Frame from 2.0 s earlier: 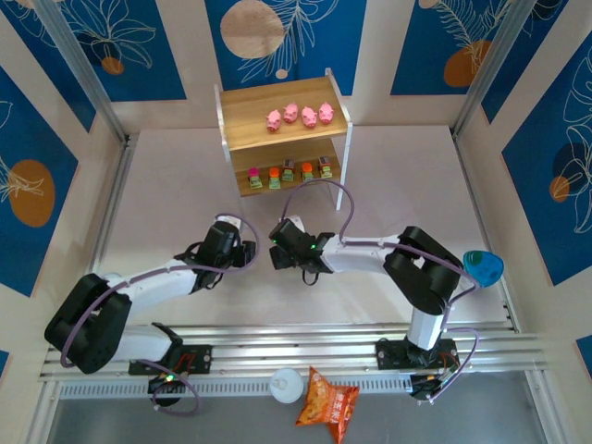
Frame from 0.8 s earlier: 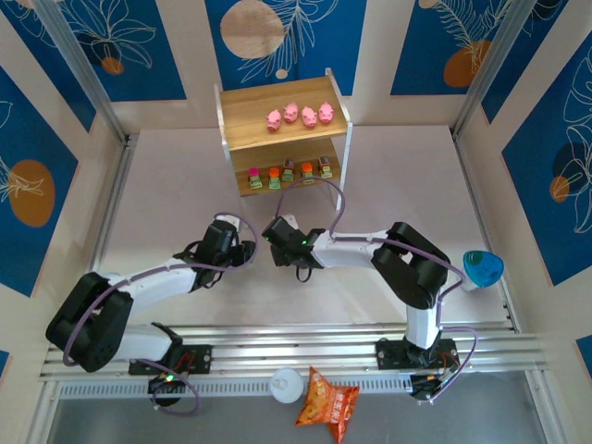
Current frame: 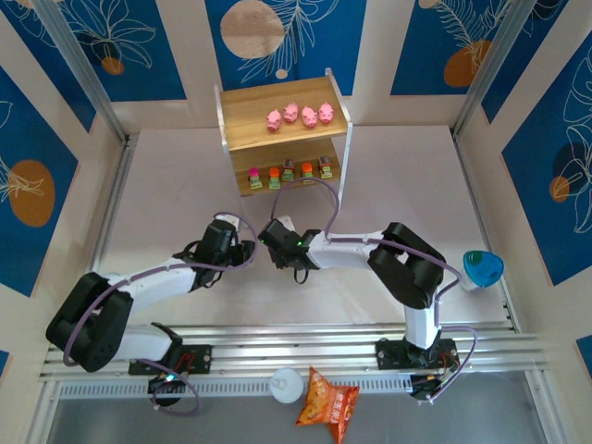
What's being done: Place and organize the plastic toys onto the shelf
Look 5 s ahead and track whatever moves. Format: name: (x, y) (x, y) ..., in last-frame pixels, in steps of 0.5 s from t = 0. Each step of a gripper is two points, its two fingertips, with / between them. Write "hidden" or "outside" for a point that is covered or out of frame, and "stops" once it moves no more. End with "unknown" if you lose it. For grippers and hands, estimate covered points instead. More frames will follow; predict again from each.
robot's right gripper: (282, 252)/(290, 249) (283, 254)/(291, 251) (277, 238)/(285, 235) (273, 219)/(280, 216) (270, 189)/(277, 187) (262, 155)/(269, 152) (253, 130)/(261, 127) (252, 129)/(261, 126) (247, 128)/(260, 122) (244, 127)/(261, 119) (254, 115)/(279, 103)

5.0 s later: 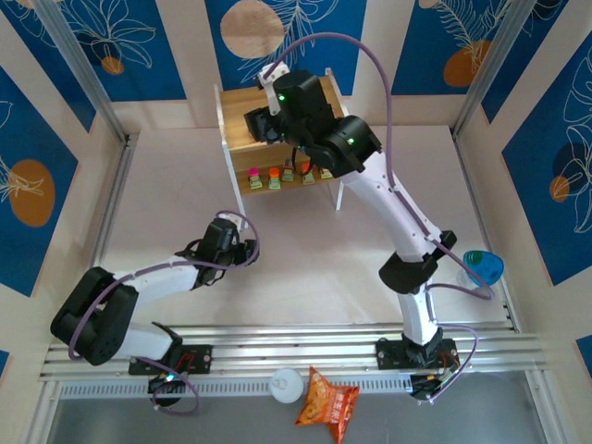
robot's left gripper: (236, 243)/(254, 245) (228, 236)/(253, 239) (220, 234)/(251, 237) (211, 234)/(243, 236) (199, 233)/(232, 232) (188, 233)/(222, 231) (181, 222)/(216, 222) (172, 214)/(206, 214) (169, 210)/(202, 210) (170, 214)/(202, 214) (173, 213)/(204, 214)
robot's right gripper: (254, 115)/(279, 103) (276, 133)/(309, 117) (321, 157)/(360, 144) (357, 185)/(399, 179) (372, 201)/(411, 202) (375, 200)/(412, 202) (375, 202)/(411, 202) (379, 203)/(414, 202) (382, 203)/(414, 203) (378, 205)/(408, 204) (371, 205)/(401, 203)

